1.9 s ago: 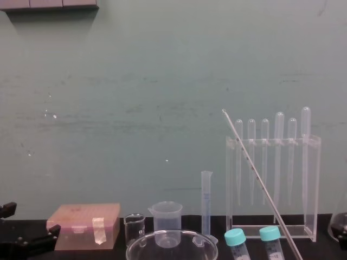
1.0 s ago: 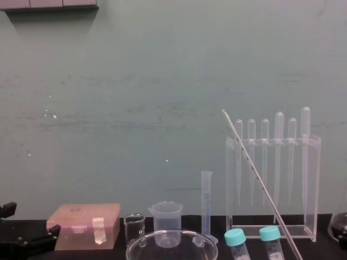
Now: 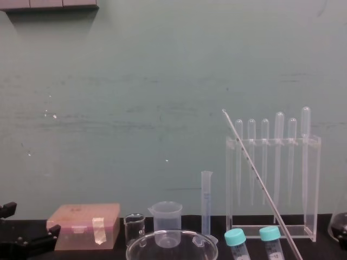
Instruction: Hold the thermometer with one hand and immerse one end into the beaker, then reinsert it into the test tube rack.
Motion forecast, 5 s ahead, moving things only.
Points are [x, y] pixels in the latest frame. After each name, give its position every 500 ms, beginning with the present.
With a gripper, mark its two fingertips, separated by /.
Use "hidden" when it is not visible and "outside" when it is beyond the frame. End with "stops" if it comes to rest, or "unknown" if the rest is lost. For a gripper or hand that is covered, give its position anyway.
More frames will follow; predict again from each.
glass thermometer: [272, 202] [272, 202] [272, 202] [272, 202] [272, 202] [272, 202] [272, 202] [272, 201] [275, 192] [289, 178] [289, 150]
right gripper: [334, 230]/[346, 217] [329, 213]/[346, 208] [306, 170]/[334, 163] [250, 163]/[277, 158] [224, 169]/[249, 160] [224, 166]/[249, 158] [227, 164]/[247, 157] [234, 162]/[245, 158] [242, 149]/[247, 147] [260, 126]/[265, 125] [268, 96]/[273, 95]

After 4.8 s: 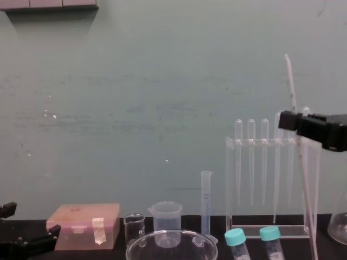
glass thermometer: [304, 177] [265, 108] [227, 39] [159, 117] [158, 180] stops
right gripper: [280, 120]/[285, 119] [249, 60]/[254, 60] [218, 0]/[222, 0] [139, 33]/[143, 32] [135, 123]/[139, 122] stops

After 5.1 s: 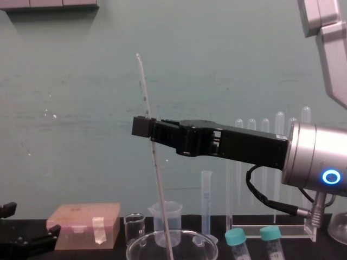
glass thermometer: [159, 181] [158, 181] [159, 180] [158, 180] [158, 179] [159, 179] [160, 178] [182, 81] [267, 39] [297, 115] [298, 149]
right gripper: [134, 126]/[138, 124] [133, 125]/[137, 124] [133, 124]/[138, 123] [132, 124]/[136, 122] [132, 123]/[136, 122] [133, 123]/[137, 122] [134, 122]/[138, 120] [155, 2]/[159, 0] [247, 0]/[252, 0] [276, 54]/[281, 54] [277, 86]/[282, 85]

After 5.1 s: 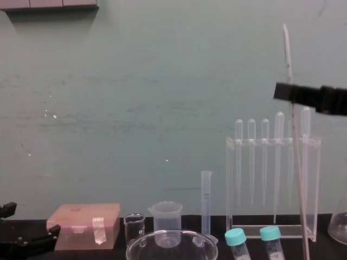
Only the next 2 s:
glass thermometer: [297, 153] [296, 185] [296, 198] [290, 200] [280, 201]
right gripper: [275, 91]/[280, 90] [270, 130]/[275, 128] [267, 145]/[272, 144] [266, 143]/[278, 141] [265, 138]/[289, 135]

